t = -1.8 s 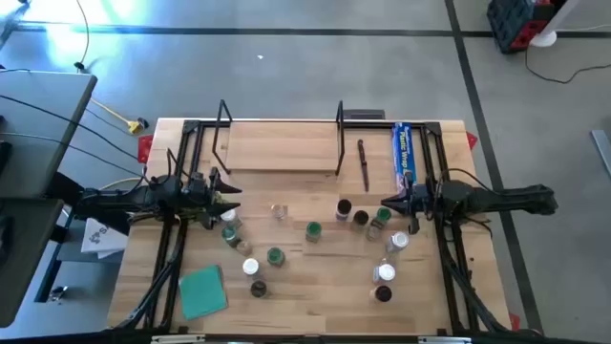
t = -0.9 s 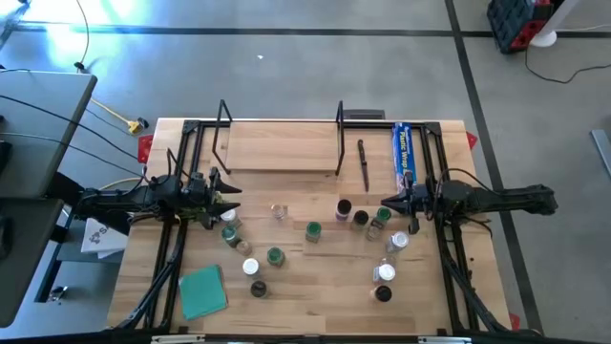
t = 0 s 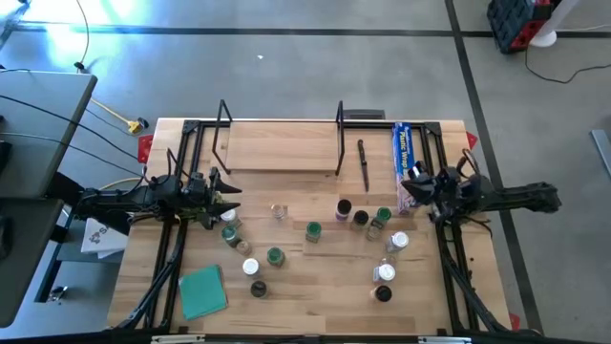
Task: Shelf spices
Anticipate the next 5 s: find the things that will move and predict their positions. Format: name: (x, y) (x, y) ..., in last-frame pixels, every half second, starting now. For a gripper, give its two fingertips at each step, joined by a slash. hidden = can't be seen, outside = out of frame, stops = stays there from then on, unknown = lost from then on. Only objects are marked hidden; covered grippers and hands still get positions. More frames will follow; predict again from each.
black-lidded purple spice jar: (343, 210) (343, 210) (343, 210) (343, 210) (338, 208) (329, 204) (318, 174) (327, 152) stops
robot's left gripper: (242, 192)/(240, 204) (241, 187)/(240, 199) (240, 182)/(240, 193) stops
robot's right gripper: (402, 185)/(402, 184) (351, 189)/(351, 188) (334, 187)/(334, 185) (343, 213)/(347, 194) (341, 214)/(346, 195) (341, 211)/(344, 200) (319, 170)/(324, 160) (329, 156)/(332, 146) stops

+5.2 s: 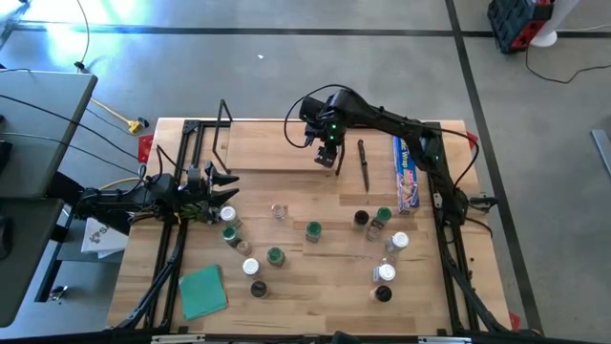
black-lidded brown spice jar: (359, 221) (359, 221) (359, 221) (359, 221) (359, 221) (359, 221) (359, 221) (359, 221) (359, 221) (358, 221) (340, 208)
robot's right gripper: (327, 158)/(331, 146) (327, 155)/(332, 143) (326, 150)/(331, 137) (328, 185)/(328, 167) (367, 208)/(371, 192) (362, 217)/(366, 203) (356, 225)/(358, 210) (353, 223)/(355, 207) (355, 221)/(358, 204) (359, 226)/(361, 209) (346, 216)/(348, 205)

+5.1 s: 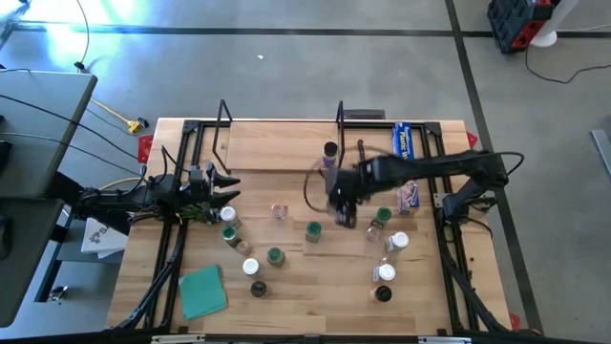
black-lidded brown spice jar: (336, 205) (320, 149) (324, 119) (323, 129) (325, 134) (325, 135) (325, 136) stops
robot's left gripper: (240, 181)/(240, 192) (240, 181)/(240, 192) (239, 180)/(240, 190) (236, 171)/(238, 179) (241, 170)/(243, 176) (243, 171)/(245, 177) stops
robot's right gripper: (335, 205)/(338, 194) (310, 124)/(314, 112) (325, 119)/(329, 109) (320, 128)/(324, 119) (325, 132)/(329, 123) (323, 135)/(327, 124) (324, 135)/(328, 124) (326, 138)/(329, 127) (324, 140)/(329, 128) (322, 134)/(327, 121) (308, 124)/(313, 115)

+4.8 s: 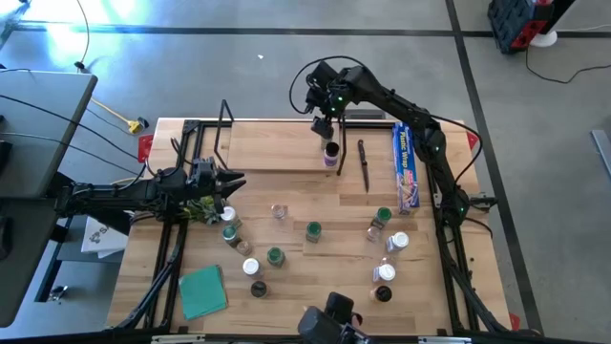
robot's right gripper: (316, 127)/(322, 114) (315, 132)/(319, 125) (318, 129)/(321, 122) (327, 128)/(330, 121) (332, 113)/(336, 105) (361, 188)/(363, 178) (365, 249)/(366, 240) (361, 285)/(362, 272) (350, 280)/(344, 264) (371, 300)/(368, 278) (395, 313)/(388, 292)

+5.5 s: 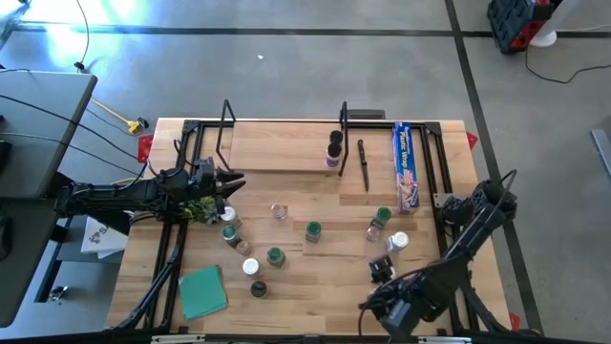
black-lidded orange spice jar: (381, 293) (381, 293) (381, 293) (381, 293) hidden hidden hidden hidden hidden hidden (323, 194)
robot's right gripper: (381, 302)/(372, 283) (384, 300)/(375, 281) (381, 301)/(371, 283) (387, 308)/(377, 288) (391, 305)/(381, 287) (395, 306)/(384, 288) (397, 304)/(386, 287) (385, 302)/(378, 289) (346, 260)/(344, 245) (337, 200)/(336, 187) (331, 204)/(330, 190)

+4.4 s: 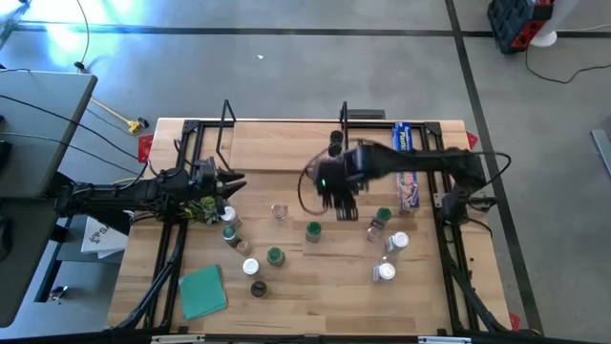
black-lidded orange spice jar: hidden (324, 194) (323, 193) (322, 192) (321, 190) (322, 191) (326, 175) (330, 153) (335, 131) (337, 127) (338, 127)
robot's right gripper: (337, 204)/(336, 191) (331, 202)/(330, 190) (326, 203)/(325, 190) (325, 198)/(324, 183) (325, 195)/(324, 177) (326, 198)/(326, 183) (312, 171)/(313, 160) (323, 116)/(328, 106) (333, 121)/(338, 112) stops

